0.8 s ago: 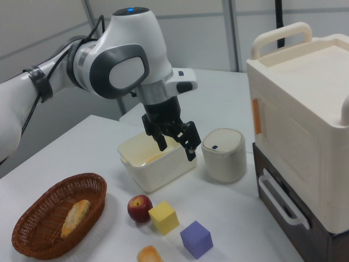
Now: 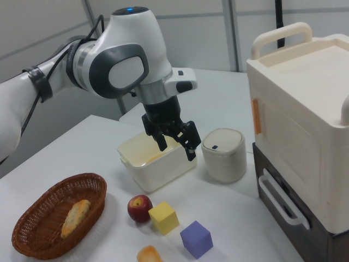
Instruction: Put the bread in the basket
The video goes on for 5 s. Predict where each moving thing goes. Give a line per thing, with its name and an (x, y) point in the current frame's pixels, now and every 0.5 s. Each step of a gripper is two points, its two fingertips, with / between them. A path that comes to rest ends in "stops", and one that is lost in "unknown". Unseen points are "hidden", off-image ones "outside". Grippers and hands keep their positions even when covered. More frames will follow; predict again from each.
gripper: (191, 159)/(165, 150) (191, 158)/(165, 150) (191, 158)/(165, 150) (191, 158)/(165, 150) (191, 158)/(165, 150) (189, 160)/(163, 151) (173, 187)/(142, 180) (174, 221)/(141, 214) (173, 249)/(141, 245) outside (156, 259)/(154, 259)

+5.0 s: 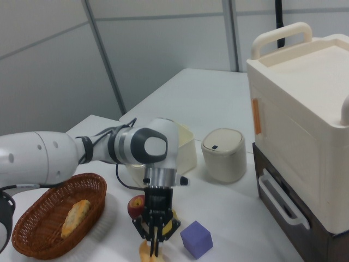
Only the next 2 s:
golden bread roll: (152, 254) (119, 228) (87, 201) (79, 204) (80, 205)
gripper: (156, 258)/(154, 257) (134, 227)/(132, 227) (94, 198)/(92, 198) (69, 189)/(61, 187) (101, 180)/(75, 175)

